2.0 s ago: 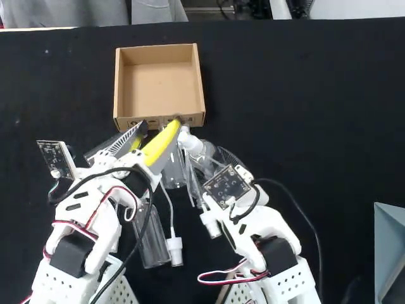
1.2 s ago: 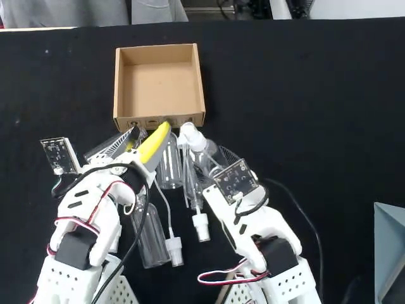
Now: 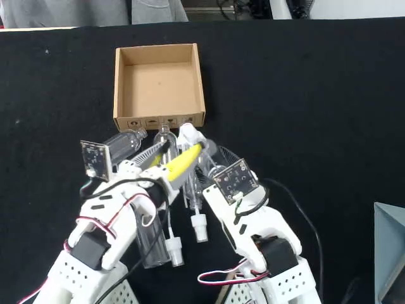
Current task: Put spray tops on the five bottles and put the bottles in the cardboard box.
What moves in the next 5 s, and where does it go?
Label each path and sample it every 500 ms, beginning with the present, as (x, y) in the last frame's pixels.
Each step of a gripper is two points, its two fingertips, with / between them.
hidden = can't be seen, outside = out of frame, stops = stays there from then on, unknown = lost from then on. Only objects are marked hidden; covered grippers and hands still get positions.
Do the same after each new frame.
clear bottle with white spray top: (206, 152) (206, 152) (206, 150) (200, 155) (198, 158) (198, 159) (198, 161) (200, 161) (203, 159) (207, 153) (213, 143)
left gripper: (169, 141)/(203, 143) (142, 128)/(175, 124) (133, 125)/(166, 119) (139, 126)/(171, 122) (136, 126)/(167, 121) (130, 125)/(162, 120) (125, 125)/(156, 119) (108, 132)/(140, 123) (89, 141)/(120, 130) (82, 145)/(113, 134) (83, 147)/(114, 135)
right gripper: (194, 162)/(219, 146) (194, 162)/(219, 146) (193, 160)/(219, 143) (186, 164)/(210, 144) (184, 165)/(209, 145) (184, 165)/(209, 146) (184, 166)/(210, 147) (186, 166)/(212, 147) (190, 166)/(215, 146) (194, 161)/(220, 140) (198, 153)/(227, 131)

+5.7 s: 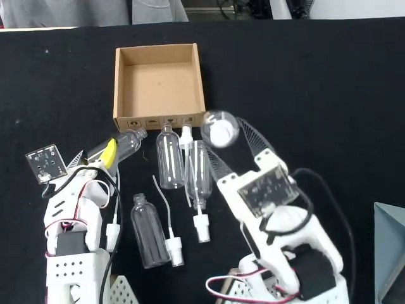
clear bottle with white spray top: (220, 129) (210, 111) (193, 98) (179, 77) (171, 71) (162, 66) (152, 60) (142, 59) (139, 58) (138, 58) (142, 55)
right gripper: (203, 142)/(237, 118) (194, 121)/(224, 101) (180, 109)/(207, 93) (166, 93)/(192, 80) (159, 85)/(184, 73) (151, 76)/(175, 66) (142, 70)/(165, 61) (133, 69)/(155, 60) (131, 67)/(153, 59) (130, 66)/(152, 58) (133, 63)/(155, 56)

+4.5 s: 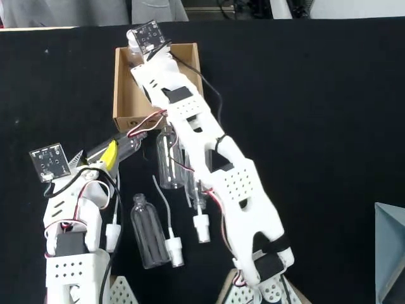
right gripper: (130, 66)/(152, 58) (133, 63)/(155, 56) (134, 62)/(156, 56) (135, 63)/(156, 56) (133, 61)/(155, 55) (127, 59)/(154, 51) (126, 61)/(153, 52) (125, 63)/(154, 55) (125, 62)/(154, 54) (126, 61)/(156, 54) (131, 66)/(160, 59)

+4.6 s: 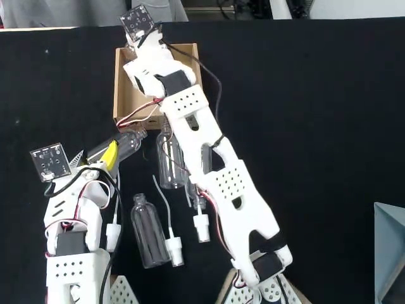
right gripper: (127, 61)/(157, 54) (132, 67)/(161, 61) (139, 77)/(168, 71) (149, 85)/(177, 79) (150, 87)/(178, 81) (156, 90)/(186, 84) (154, 103)/(183, 100) (152, 125)/(181, 124) (155, 140)/(183, 141) (153, 138)/(182, 140) (154, 143)/(182, 145)

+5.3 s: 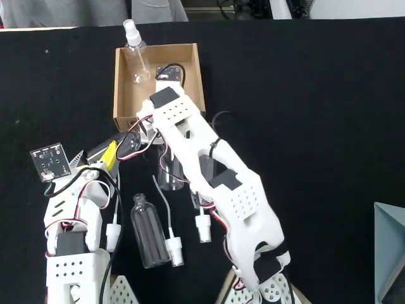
clear plastic bottle: (170, 160) (168, 161) (169, 159) (167, 158) (167, 152) (177, 137) (195, 124) (212, 120) (219, 138) (223, 134) (218, 130)
right gripper: (154, 146)/(182, 148) (154, 148)/(182, 148) (154, 148)/(180, 143) (152, 147)/(177, 142) (151, 140)/(177, 133) (158, 123)/(187, 115) (173, 107)/(206, 102) (189, 102)/(226, 99) (196, 119)/(234, 115) (203, 115)/(240, 113) (202, 114)/(237, 110)

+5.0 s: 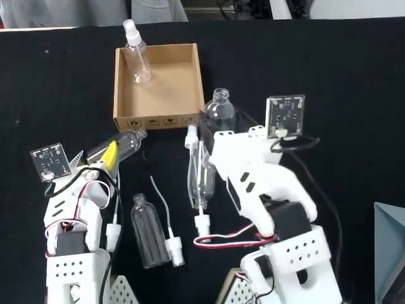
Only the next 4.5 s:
clear plastic bottle: (218, 130) (237, 118) (246, 116) (256, 113) (260, 113) (268, 113) stops
left gripper: (84, 150)/(116, 140) (89, 165)/(120, 157) (105, 157)/(135, 153) (121, 149)/(151, 148) (149, 149)/(178, 152) (164, 143)/(192, 147) (173, 135)/(200, 140) (178, 128)/(206, 129) (180, 120)/(208, 121) (180, 130)/(207, 131)
right gripper: (202, 114)/(237, 110) (223, 101)/(259, 101) (234, 98)/(269, 100) (245, 95)/(278, 98) (249, 95)/(283, 98) (258, 94)/(292, 99) stops

